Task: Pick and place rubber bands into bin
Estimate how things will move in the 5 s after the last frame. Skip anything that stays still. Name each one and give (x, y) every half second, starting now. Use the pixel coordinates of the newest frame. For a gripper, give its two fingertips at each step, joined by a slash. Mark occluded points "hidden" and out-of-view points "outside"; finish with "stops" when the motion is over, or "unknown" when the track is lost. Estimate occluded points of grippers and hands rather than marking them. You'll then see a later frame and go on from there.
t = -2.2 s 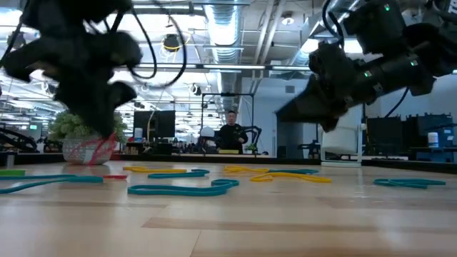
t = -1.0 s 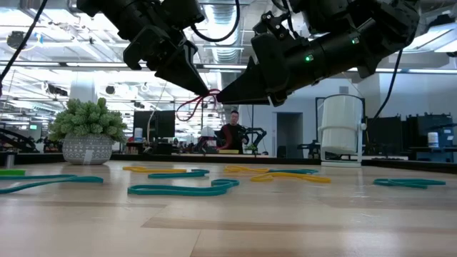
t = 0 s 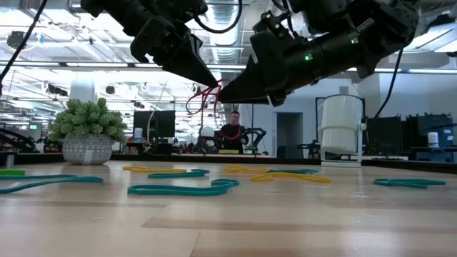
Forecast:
red rubber band: (213, 111) (221, 111) (258, 106) hidden (449, 115) hidden hidden hidden hidden hidden hidden
robot's left gripper: (218, 86)/(218, 86) (216, 87)/(216, 87) (207, 89)/(207, 92) (202, 85)/(203, 88) (202, 85)/(203, 88) (202, 85)/(203, 88) (202, 85)/(203, 88) (202, 85)/(203, 88) (202, 85)/(203, 89) (200, 90)/(201, 94) (196, 95)/(197, 98)
robot's right gripper: (216, 97)/(219, 99) (219, 100)/(219, 100) (256, 38)/(256, 38) outside outside outside outside outside outside outside outside

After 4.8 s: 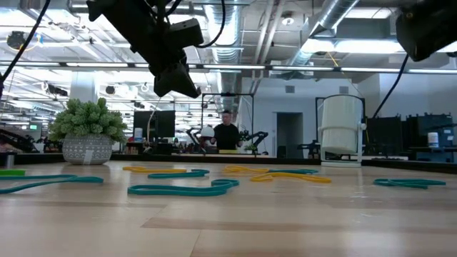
robot's left gripper: (197, 94)/(198, 98) (196, 95)/(197, 98) (191, 70)/(192, 74) (184, 57)/(185, 60) (170, 32)/(171, 34) (124, 42)/(124, 40) (123, 50)/(124, 49) (124, 50)/(124, 49) (124, 49)/(125, 48) stops
robot's right gripper: outside outside outside outside (402, 57)/(400, 61) (364, 82)/(365, 83) (384, 152)/(383, 151) (379, 129)/(379, 129) (435, 122)/(431, 124) (405, 132)/(401, 134) (402, 163)/(398, 162)

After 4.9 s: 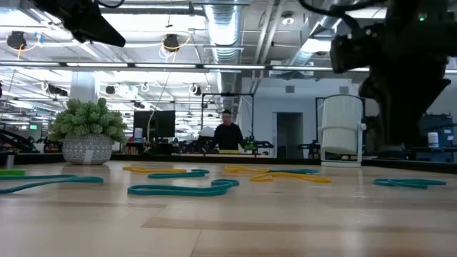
teal rubber band: (409, 183) (412, 180) (405, 182) (408, 127) hidden hidden hidden hidden hidden hidden hidden
robot's left gripper: (126, 46)/(126, 44) (126, 46)/(126, 44) (126, 46)/(126, 45) (126, 46)/(126, 45) (123, 51)/(123, 49) (123, 50)/(124, 48) (123, 50)/(123, 48) (123, 50)/(124, 48) (123, 50)/(124, 49) (121, 53)/(121, 52) (120, 55)/(120, 54)
robot's right gripper: (392, 148)/(389, 148) (414, 185)/(409, 183) (397, 185)/(396, 184) (419, 97)/(419, 97) outside outside outside outside (377, 36)/(375, 37) (308, 117)/(307, 118) (296, 163)/(294, 162)

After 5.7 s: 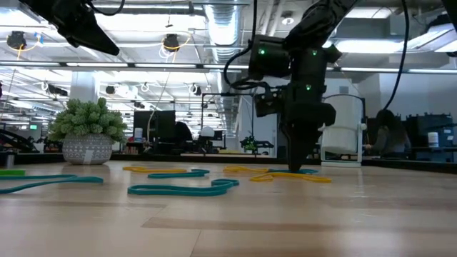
teal rubber band: (293, 171) (299, 159) (363, 61) hidden hidden hidden hidden hidden hidden hidden hidden
robot's left gripper: (120, 55)/(120, 54) (120, 55)/(120, 54) (120, 55)/(120, 54) (120, 55)/(120, 53) (120, 55)/(120, 53) (120, 55)/(120, 53) (120, 55)/(120, 53) (120, 55)/(120, 53) (120, 55)/(120, 53) (119, 55)/(119, 53) (133, 59)/(131, 55)
robot's right gripper: (292, 173)/(291, 173) (316, 169)/(316, 169) (368, 52)/(368, 53) outside outside outside outside outside outside outside outside

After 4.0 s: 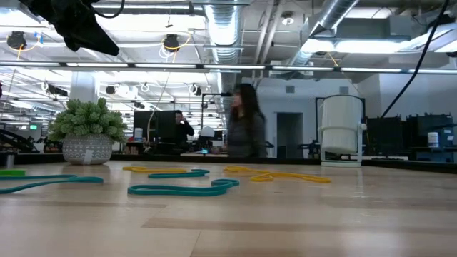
robot's left gripper: (120, 55)/(120, 53) (119, 55)/(119, 53) (133, 59)/(131, 55) (174, 118)/(173, 116) (216, 164)/(219, 165) (211, 161)/(215, 162) (207, 165)/(212, 166) (197, 171)/(202, 172) (197, 171)/(202, 172) (199, 169)/(204, 170) (202, 173)/(208, 174)
robot's right gripper: outside outside outside outside (298, 29)/(303, 33) (323, 12)/(327, 16) (337, 67)/(336, 76) (343, 44)/(340, 53) (340, 53)/(338, 60) stops

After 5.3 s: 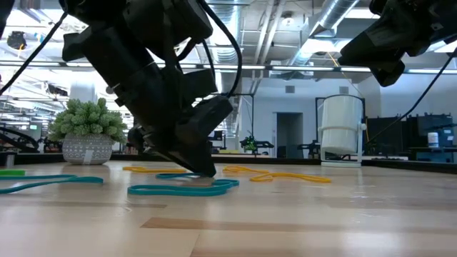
teal rubber band: (186, 175) (258, 141) (451, 43) hidden hidden hidden hidden hidden hidden hidden hidden
robot's left gripper: (200, 185)/(206, 186) (280, 123)/(280, 123) outside outside outside outside outside outside outside outside (91, 89)/(91, 80)
robot's right gripper: (340, 53)/(338, 61) (340, 53)/(338, 61) (340, 53)/(338, 61) (340, 53)/(338, 61) (340, 54)/(338, 61) (340, 54)/(338, 61) (340, 54)/(337, 61) (340, 54)/(338, 61) (347, 50)/(344, 58) (353, 43)/(349, 53) (353, 45)/(349, 54)

